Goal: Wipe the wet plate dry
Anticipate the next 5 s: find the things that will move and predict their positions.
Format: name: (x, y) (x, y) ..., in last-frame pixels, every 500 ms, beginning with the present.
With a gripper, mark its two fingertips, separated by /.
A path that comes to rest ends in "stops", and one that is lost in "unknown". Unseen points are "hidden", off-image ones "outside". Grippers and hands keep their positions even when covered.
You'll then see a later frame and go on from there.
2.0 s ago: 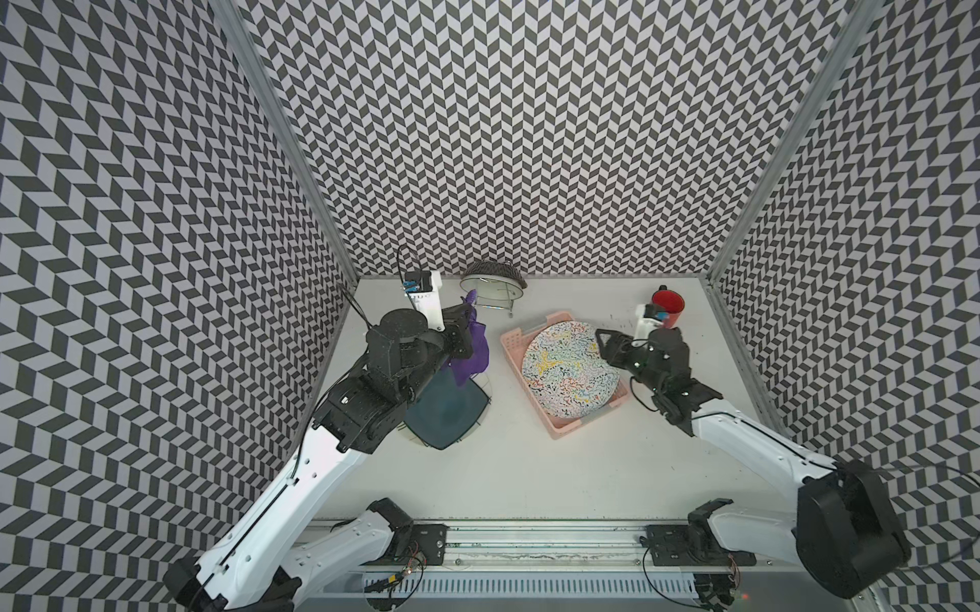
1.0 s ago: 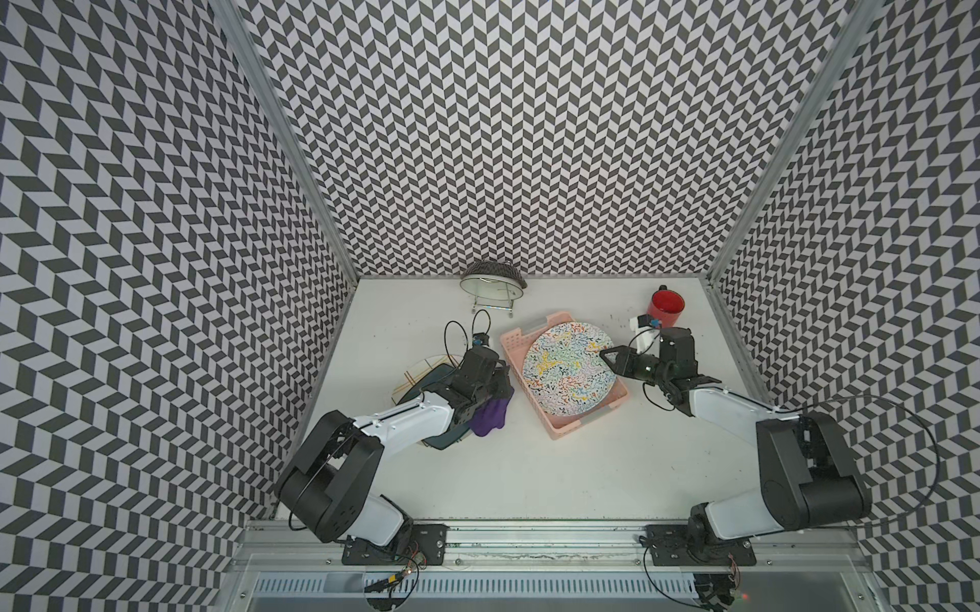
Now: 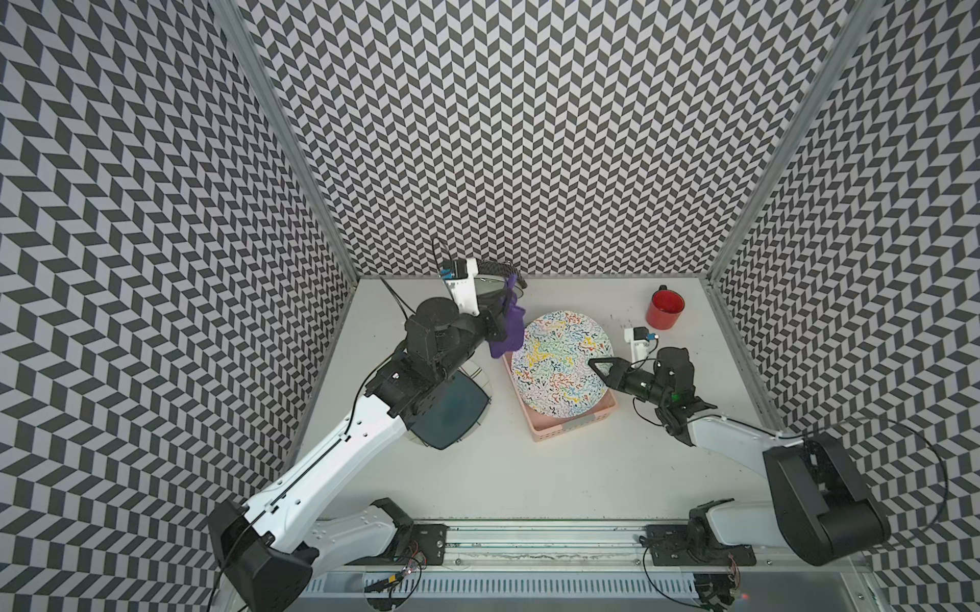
multicolored patterned plate: (562, 363) (571, 361) (573, 360) (571, 361) (566, 361) (555, 358) (558, 352) (570, 343) (581, 335) (564, 334) (541, 334)
purple cloth: (507, 323) (570, 344) (574, 354) (576, 358) hidden (528, 298) (529, 306) (531, 318) (533, 330) (516, 314) (495, 291)
robot's left gripper: (509, 294)/(511, 294) (572, 312)/(576, 313) (566, 308)/(598, 324) (555, 337)/(578, 352) (559, 323)/(561, 324) (552, 350)/(555, 351) (568, 339)/(571, 341) (569, 347)/(571, 349) (548, 322)/(550, 323) (477, 296)/(477, 297) (505, 308)/(504, 308)
robot's right gripper: (589, 362)/(590, 362) (600, 365)/(600, 366) (602, 363)/(602, 364) (600, 363)/(600, 365) (585, 370)/(586, 371) (601, 350)/(601, 351) (596, 355)/(596, 357) (607, 343)/(607, 344) (604, 347)/(604, 348) (635, 330)/(633, 330) (583, 333)/(581, 333)

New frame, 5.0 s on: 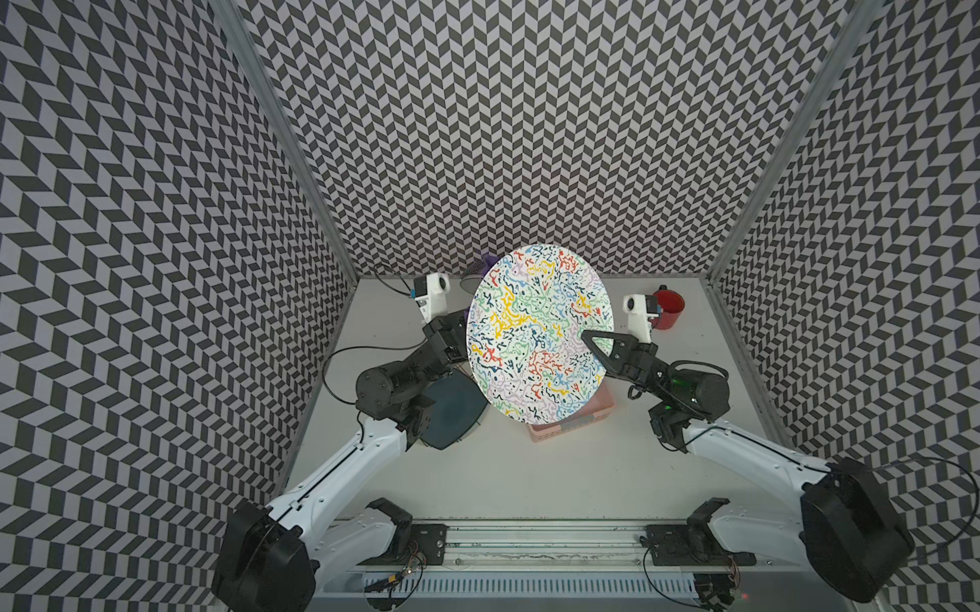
multicolored patterned plate: (541, 334) (541, 320) (557, 296) (575, 286) (558, 323) (567, 327) (563, 345) (555, 359) (553, 360) (553, 359) (573, 332)
purple cloth: (495, 291) hidden hidden (491, 328) (500, 326) (540, 347) (541, 333) (523, 315) (515, 313) (510, 314) (518, 348)
robot's left gripper: (505, 308)/(504, 308) (514, 287)/(511, 287) (549, 336)/(547, 336) (480, 313)/(480, 314) (496, 321)/(498, 320) (562, 352)/(564, 353) (553, 336)/(555, 337) (579, 372)/(581, 374) (556, 339)/(559, 340) (486, 311)/(486, 311) (543, 347)/(542, 347)
robot's right gripper: (583, 333)/(581, 333) (587, 326)/(584, 325) (604, 294)/(601, 293) (608, 302)/(608, 302) (586, 336)/(587, 336) (587, 353)/(589, 352) (594, 348)/(595, 347) (596, 357)/(597, 357) (600, 358)/(601, 358) (643, 335)/(641, 334) (607, 339)/(604, 338)

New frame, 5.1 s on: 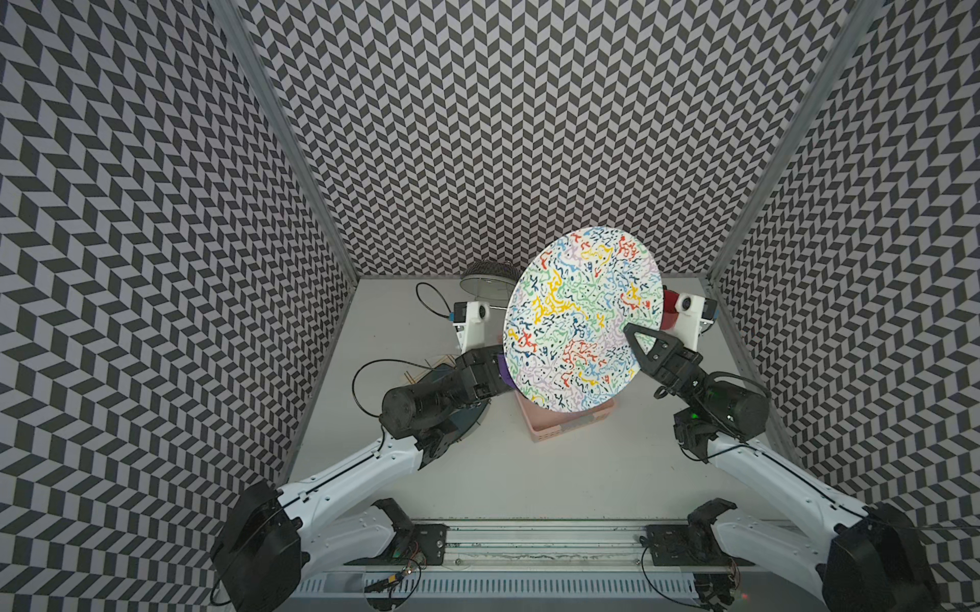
multicolored patterned plate: (583, 318) (600, 293) (582, 308) (558, 342) (524, 374) (469, 417) (442, 416) (435, 408) stops
purple cloth: (524, 364) (530, 363) (529, 352) (550, 348) (534, 352) (468, 337) (454, 340) (452, 344) (451, 345) (450, 346) (477, 370)
robot's left gripper: (539, 347)/(537, 347) (572, 365)/(570, 365) (494, 339)/(493, 341) (522, 335)/(524, 336) (485, 329)/(488, 329) (449, 324)/(451, 324) (455, 337)/(458, 337) (453, 339)/(455, 339) (451, 340)/(454, 340) (451, 341)/(454, 341) (467, 357)/(470, 357)
robot's right gripper: (626, 325)/(623, 324) (631, 319)/(627, 317) (623, 315)/(622, 315) (578, 371)/(579, 371) (603, 354)/(604, 354) (509, 408)/(510, 408) (467, 397)/(469, 398) (464, 396)/(474, 398) (466, 390)/(487, 395) (472, 376)/(498, 382) (525, 344)/(547, 351)

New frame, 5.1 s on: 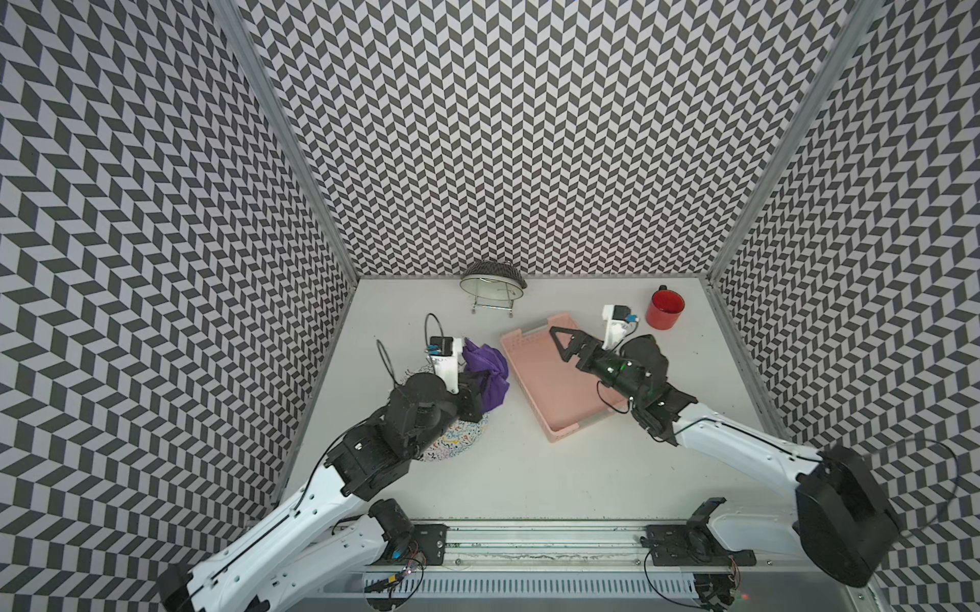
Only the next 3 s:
purple cloth: (484, 376) (496, 400) (507, 423) (514, 438) stops
robot's left gripper: (485, 374)/(487, 374) (512, 416)/(514, 417) (496, 423)/(528, 430) (448, 361)/(491, 359) (383, 374)/(427, 364) (370, 367)/(411, 357) (383, 356)/(422, 350)
robot's right gripper: (550, 330)/(570, 338) (614, 328)/(632, 339) (618, 329)/(635, 339) (647, 314)/(671, 326) (679, 350)/(716, 367) (659, 350)/(699, 358) (656, 347)/(697, 354)

